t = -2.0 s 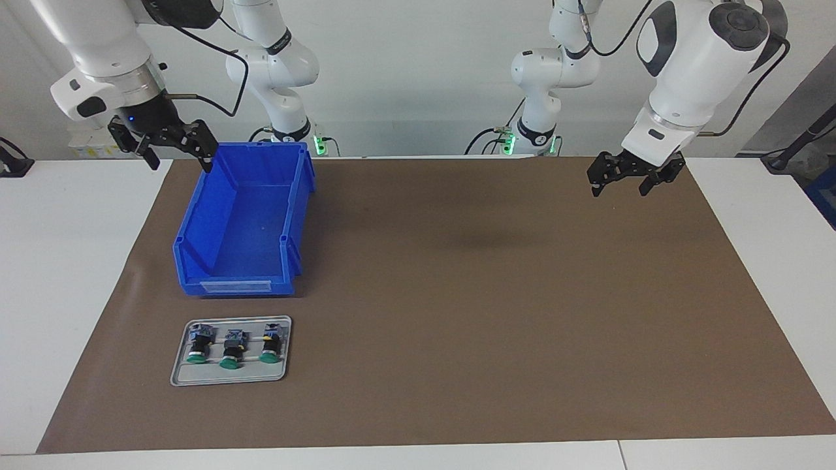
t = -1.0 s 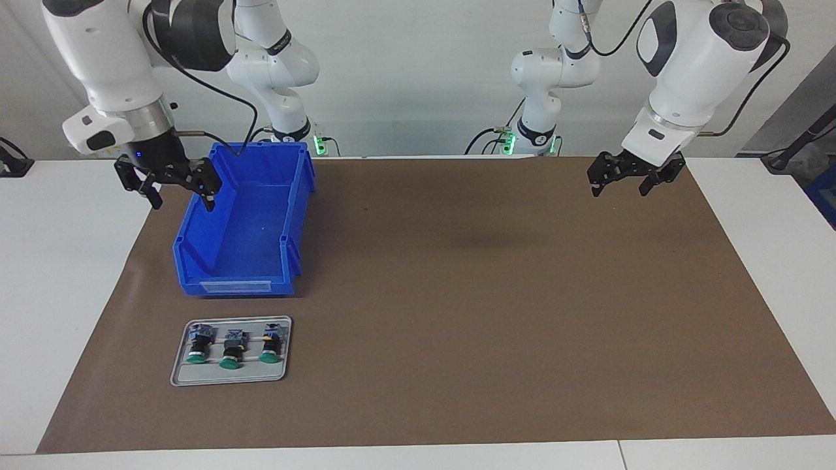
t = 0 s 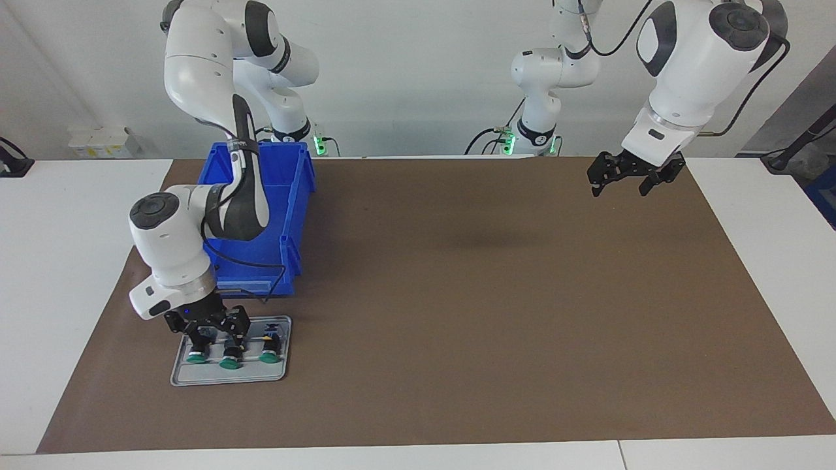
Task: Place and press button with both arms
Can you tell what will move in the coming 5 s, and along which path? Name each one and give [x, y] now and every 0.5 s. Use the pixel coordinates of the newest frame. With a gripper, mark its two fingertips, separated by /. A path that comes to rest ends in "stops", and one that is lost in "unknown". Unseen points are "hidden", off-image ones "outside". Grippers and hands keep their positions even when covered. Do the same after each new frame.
green-capped push button: [234, 349] [234, 349] [234, 349] [223, 351] [212, 333] [313, 300] [410, 267] [463, 258] [483, 257] [481, 261] [479, 265]
robot's left gripper: [598, 192]/[642, 191] [598, 192]/[642, 191] [598, 192]/[642, 191] [598, 192]/[642, 191] [598, 192]/[642, 191] [598, 192]/[642, 191] [598, 192]/[642, 191] [593, 192]/[637, 191] [594, 193]/[641, 202] [601, 195]/[644, 217] [593, 189]/[628, 217]
robot's right gripper: [198, 341]/[237, 343] [209, 349]/[243, 350] [216, 348]/[246, 347] [217, 350]/[234, 350] [212, 326]/[230, 330] [317, 293]/[328, 305] [418, 255]/[425, 269] [467, 256]/[472, 268] [482, 255]/[488, 267] [478, 255]/[487, 273] [457, 241]/[475, 265]

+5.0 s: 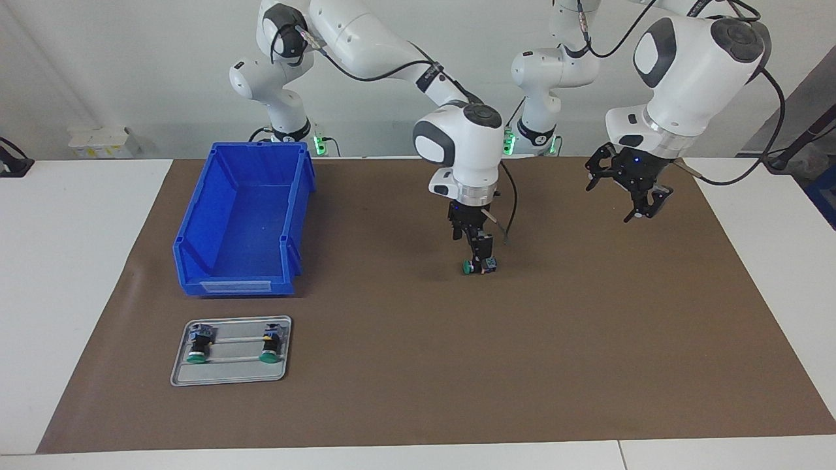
robot's left gripper: [593, 189]/[628, 217] [560, 190]/[589, 219] [524, 205]/[544, 228] [493, 222]/[511, 249] [486, 228]/[500, 254] [474, 234]/[488, 259] [461, 244]/[474, 269] [460, 249]/[473, 275] [459, 255]/[471, 279] stops
robot's right gripper: [457, 241]/[475, 265] [362, 237]/[388, 260] [248, 232]/[282, 252] [181, 203]/[227, 215] [157, 160]/[205, 168] [164, 171]/[211, 178] stops

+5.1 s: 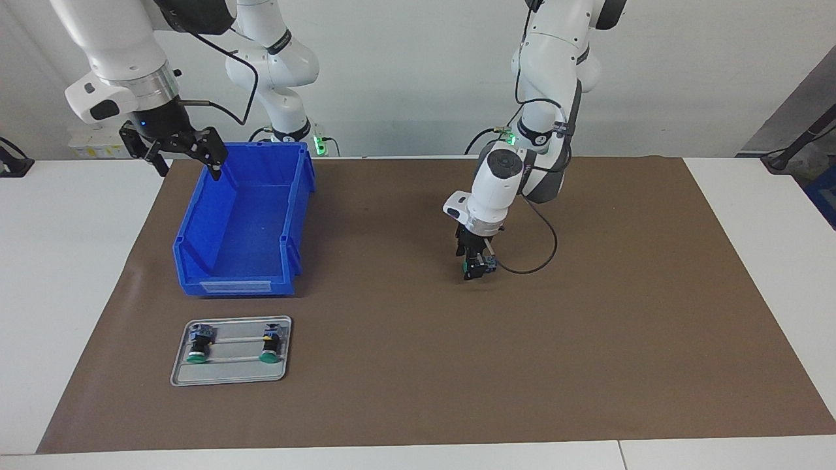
green-capped push button: [479, 265] [478, 264] [497, 272] [517, 281] [536, 278] [566, 270] [592, 258] [606, 247] [603, 239] [585, 236] [546, 244]
robot's left gripper: [459, 257]/[467, 278] [463, 264]/[467, 277] [470, 268]/[475, 281] [497, 284]/[506, 296] [518, 277]/[529, 290] [550, 266]/[561, 280] [577, 252]/[587, 267] [596, 240]/[605, 255] [590, 230]/[599, 245] [568, 227]/[576, 242] [486, 240]/[495, 256]

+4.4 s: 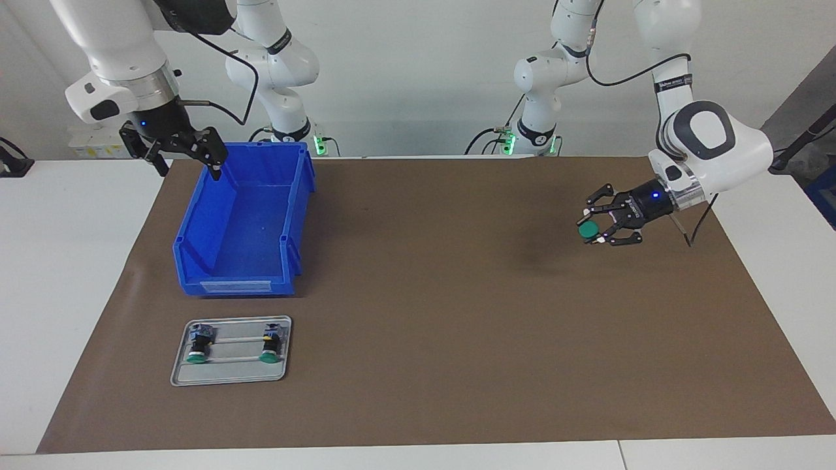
green-capped push button: [592, 235] [553, 243] [514, 251] [488, 260] [485, 269] [477, 272] [469, 275] stops
robot's left gripper: [577, 226]/[586, 242] [500, 239]/[509, 255] [470, 247]/[479, 262] [485, 255]/[492, 270] [472, 260]/[478, 275] [463, 263]/[468, 277] stops

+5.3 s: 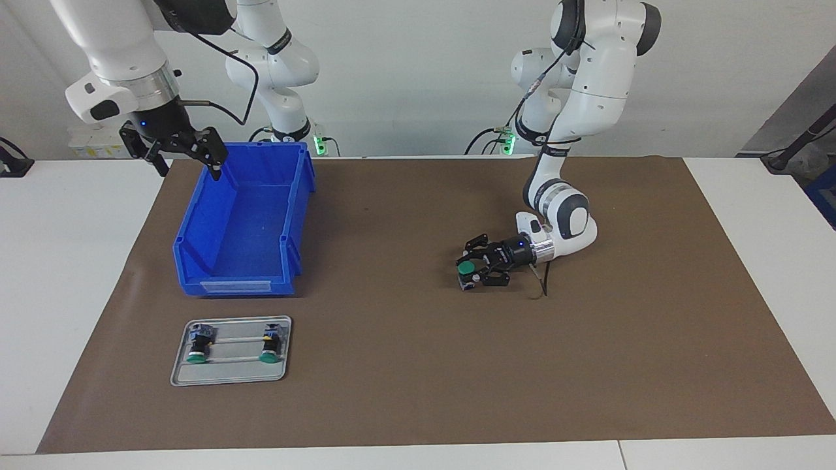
robot's left gripper: [457, 265]/[463, 279] [456, 262]/[466, 281] [458, 256]/[473, 286] [461, 256]/[476, 287] [475, 250]/[488, 289] [498, 241]/[512, 285] [530, 213]/[561, 249] [509, 213]/[550, 235] [510, 215]/[548, 235] [506, 216]/[544, 234] [571, 212]/[612, 218]

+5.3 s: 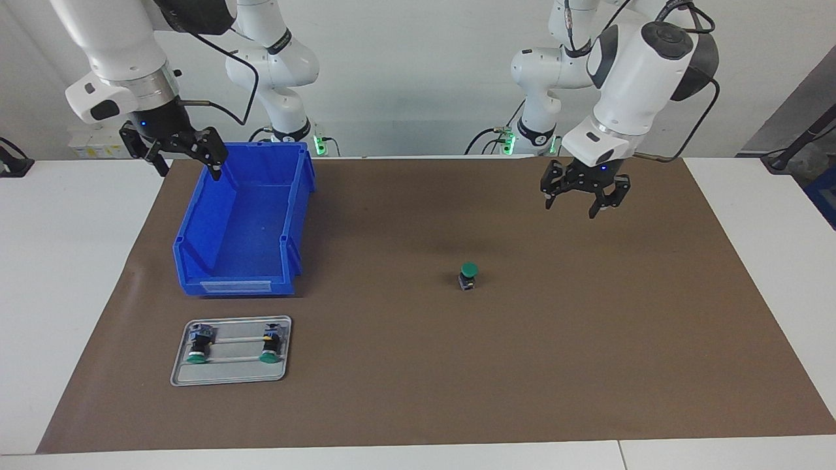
robot's left gripper: [549, 206]/[590, 214] [475, 220]/[494, 222] [473, 259]/[473, 259] [472, 271]/[473, 271] [470, 273]/[470, 273] [475, 269]/[475, 269] [559, 241]/[559, 241] [629, 195]/[631, 195] [620, 194]/[651, 193] [624, 205]/[670, 205] [624, 205]/[671, 205]

